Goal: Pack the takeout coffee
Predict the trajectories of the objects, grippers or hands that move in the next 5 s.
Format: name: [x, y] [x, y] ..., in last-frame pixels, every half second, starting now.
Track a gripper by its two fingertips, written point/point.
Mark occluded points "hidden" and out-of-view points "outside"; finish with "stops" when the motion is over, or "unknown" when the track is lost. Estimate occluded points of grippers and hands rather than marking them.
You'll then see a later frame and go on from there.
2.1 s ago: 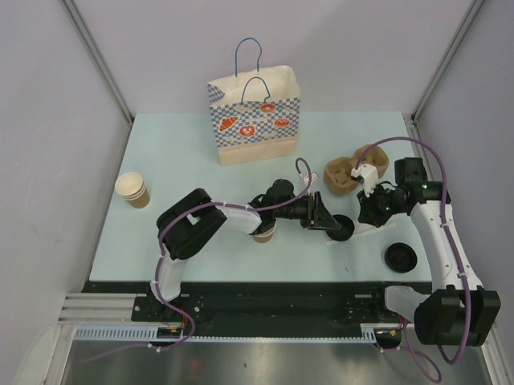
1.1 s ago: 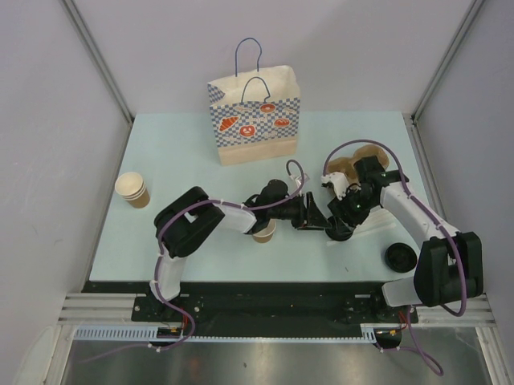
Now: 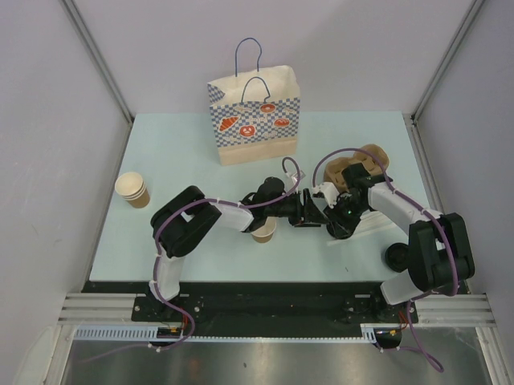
black cup lid: [340, 227] [344, 229] [344, 229] [344, 229] [344, 229] [344, 229] [344, 229] [344, 229] [341, 227] [342, 210] [317, 201]
black cup lid: [341, 225] [349, 221] [380, 217] [420, 242] [409, 254] [405, 257] stops
white wrapped straw: [361, 234] [372, 248] stops
robot's left gripper: [321, 225]/[329, 222] [321, 225]/[329, 222] [320, 227]/[330, 226] [325, 231]/[335, 235] [324, 233]/[334, 237] [323, 233]/[333, 238] [311, 204]/[320, 214] [261, 170]/[272, 180] [255, 172]/[267, 182] [251, 174]/[263, 185] [246, 164]/[257, 188]
robot's right gripper: [336, 236]/[338, 233] [338, 228]/[338, 228] [369, 217]/[369, 217] [408, 244]/[408, 244] [394, 260]/[394, 260] [388, 258]/[402, 253] [366, 229]/[384, 218] [347, 225]/[361, 218] [346, 224]/[355, 221] [350, 208]/[350, 208] [318, 198]/[318, 198]

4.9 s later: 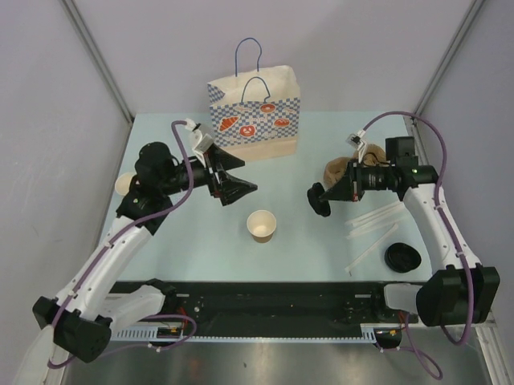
black cup lid: [319, 200] [309, 207] [308, 217] [307, 220] [307, 222] [297, 219] [284, 216] [273, 215] [262, 220] stops
robot's left gripper: [246, 164]/[257, 186] [256, 177]/[267, 210] [284, 198]/[288, 216] [293, 205]/[295, 217] [297, 214]/[297, 219] [296, 219]/[296, 219] [283, 223]/[283, 223] [259, 206]/[259, 206] [253, 212]/[253, 212] stops
robot's right gripper: [322, 196]/[322, 196] [305, 211]/[305, 211] [304, 221]/[304, 221] [303, 224]/[303, 224] [302, 225]/[302, 225] [302, 225]/[301, 226] [310, 197]/[313, 201] [312, 195]/[324, 195] [307, 200]/[322, 197] stops

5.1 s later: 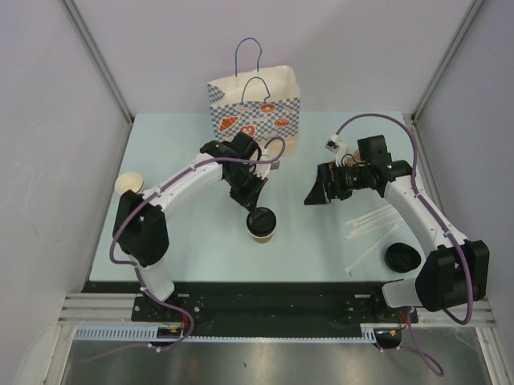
robot's left gripper: [254, 212]/[254, 212] [255, 204]/[255, 204] [253, 212]/[253, 212] [253, 213]/[253, 213] [254, 214]/[254, 214] [253, 214]/[254, 215] [252, 207]/[259, 211] [235, 178]/[248, 187] [244, 214]/[249, 218] [255, 214]/[256, 214] [260, 222]/[260, 222]
robot's right gripper: [305, 202]/[320, 198] [304, 203]/[319, 198] [304, 203]/[319, 198] [304, 203]/[319, 198] [305, 204]/[319, 198] [305, 204]/[319, 199] [305, 204]/[319, 199] [300, 205]/[313, 199] [273, 208]/[279, 207] [260, 220]/[261, 221] [262, 224]/[262, 225]

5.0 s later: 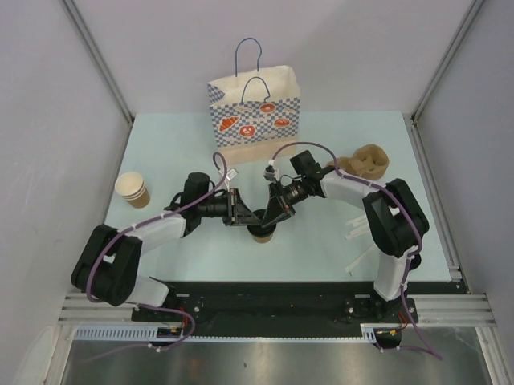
robot's left gripper: [260, 222]/[260, 222] [261, 222]/[262, 222] [263, 223]/[263, 223] [263, 224]/[263, 223] [262, 218]/[262, 218] [263, 209]/[264, 209] [264, 213]/[264, 212] stops
robot's right gripper: [262, 224]/[262, 225] [265, 227]/[265, 227] [266, 225]/[266, 225] [265, 226]/[265, 226] [263, 226]/[263, 226] [260, 226]/[260, 226] [260, 232]/[260, 232] [262, 235]/[262, 235] stops

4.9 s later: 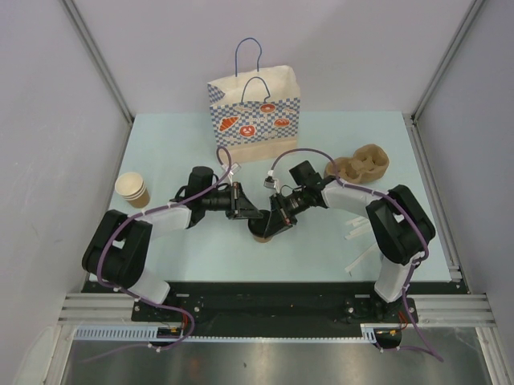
robot's left gripper: [262, 216]/[263, 216] [262, 217]/[262, 217] [262, 217]/[262, 217] [262, 217]/[262, 217] [265, 221]/[265, 221] [265, 215]/[267, 215] [246, 193]/[259, 199] [253, 200]/[267, 220] [258, 208]/[271, 229] [259, 211]/[272, 232] [258, 213]/[269, 230]
robot's right gripper: [265, 236]/[265, 236] [265, 237]/[265, 237] [264, 240]/[264, 240] [270, 242]/[270, 242] [276, 245]/[276, 245] [283, 238]/[283, 238] [288, 225]/[292, 225] [286, 222]/[299, 220] [294, 214]/[312, 213] stops

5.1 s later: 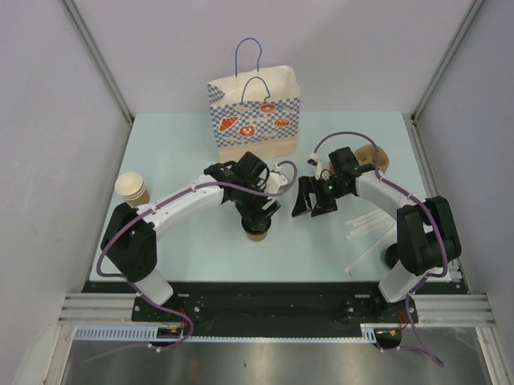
black cup lid: [256, 221] [205, 182] [190, 180] stops
brown paper cup: [256, 225] [206, 186] [192, 185] stops
robot's left gripper: [251, 210]/[262, 227] [188, 168]/[205, 178] [181, 173]/[198, 181] [179, 173]/[199, 182] [167, 134]/[191, 145] [180, 145]/[204, 158] [188, 154]/[209, 165] stops
robot's right gripper: [293, 214]/[311, 214] [294, 214]/[312, 214] [295, 214]/[312, 214] [296, 211]/[313, 210] [315, 173]/[333, 170] [355, 171]/[370, 166] [370, 177]/[379, 171] [369, 173]/[377, 167] [367, 174]/[376, 168] [366, 174]/[372, 170] [367, 171]/[370, 169]

